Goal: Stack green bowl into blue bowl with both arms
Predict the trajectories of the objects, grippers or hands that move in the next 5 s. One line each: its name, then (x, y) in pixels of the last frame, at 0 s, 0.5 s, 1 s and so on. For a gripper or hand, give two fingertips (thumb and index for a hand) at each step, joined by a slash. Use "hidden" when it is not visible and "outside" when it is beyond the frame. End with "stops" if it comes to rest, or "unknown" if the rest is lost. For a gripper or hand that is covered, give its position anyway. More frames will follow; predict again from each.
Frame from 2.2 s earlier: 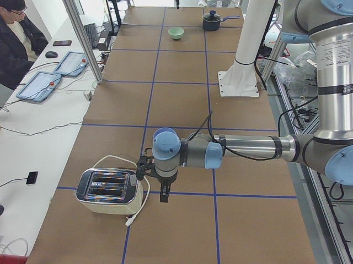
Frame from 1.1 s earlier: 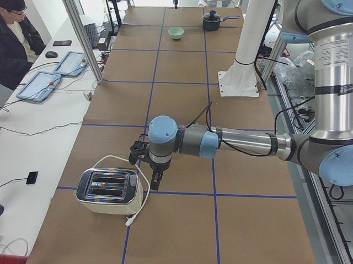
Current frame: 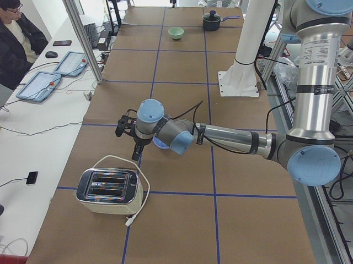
blue bowl: (165, 139) (165, 139) (165, 139) (165, 139) (165, 139) (163, 131) (159, 112) (161, 96) (169, 84) (174, 79) (176, 78)
robot's left gripper: (136, 158)/(142, 141) (151, 155)/(154, 140) (161, 154)/(164, 140) (162, 152)/(164, 146) (163, 149)/(163, 149) (163, 144)/(164, 143) (159, 124)/(160, 124) (161, 98)/(161, 98) (172, 87)/(172, 87) (176, 84)/(176, 84) (177, 85)/(177, 84)

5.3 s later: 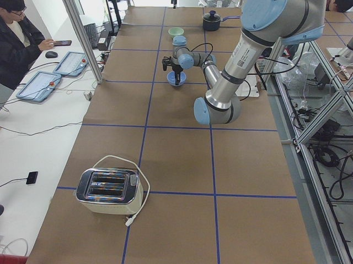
robot's left gripper: (177, 85)/(177, 84) (175, 83)/(175, 75) (162, 101)/(165, 90) (147, 139)/(153, 125) (151, 188)/(159, 169) (154, 201)/(161, 180) stops
robot's right gripper: (174, 9)/(172, 5) (174, 9)/(172, 5) (173, 9)/(170, 4) (172, 9)/(170, 4) (171, 15)/(170, 10) (173, 25)/(172, 20) (176, 28)/(175, 25) (177, 29)/(176, 26) (177, 30)/(177, 28) (177, 29)/(177, 29) (172, 29)/(172, 28)

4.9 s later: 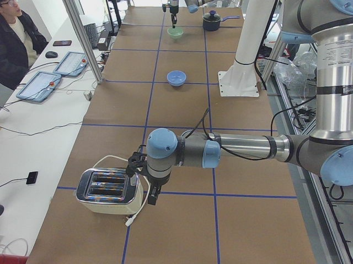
green bowl: (175, 32) (173, 44) (171, 55) (171, 64) (175, 71) (177, 74) (177, 75) stops
robot's right gripper: (174, 29)/(174, 28) (164, 35)/(164, 35) (165, 50)/(165, 50) (175, 62)/(175, 61) (179, 67)/(179, 67) (179, 68)/(179, 68) (179, 69)/(179, 69) (178, 70)/(179, 69) (178, 71)/(178, 71) (177, 70)/(178, 65) (163, 52)/(165, 47)

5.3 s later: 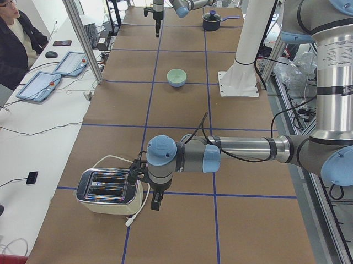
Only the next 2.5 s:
hand on the left: outside outside outside (29, 61)/(32, 63) (29, 55)/(33, 57) (30, 49)/(35, 52)
hand on the right: outside outside outside (26, 20)/(21, 21) (25, 16)/(21, 13) (25, 11)/(21, 6)
robot's left gripper: (157, 206)/(162, 184) (162, 204)/(163, 182) stops
robot's right gripper: (157, 37)/(158, 31) (164, 17)/(164, 12) (178, 7)/(177, 2) (180, 6)/(180, 1) stops

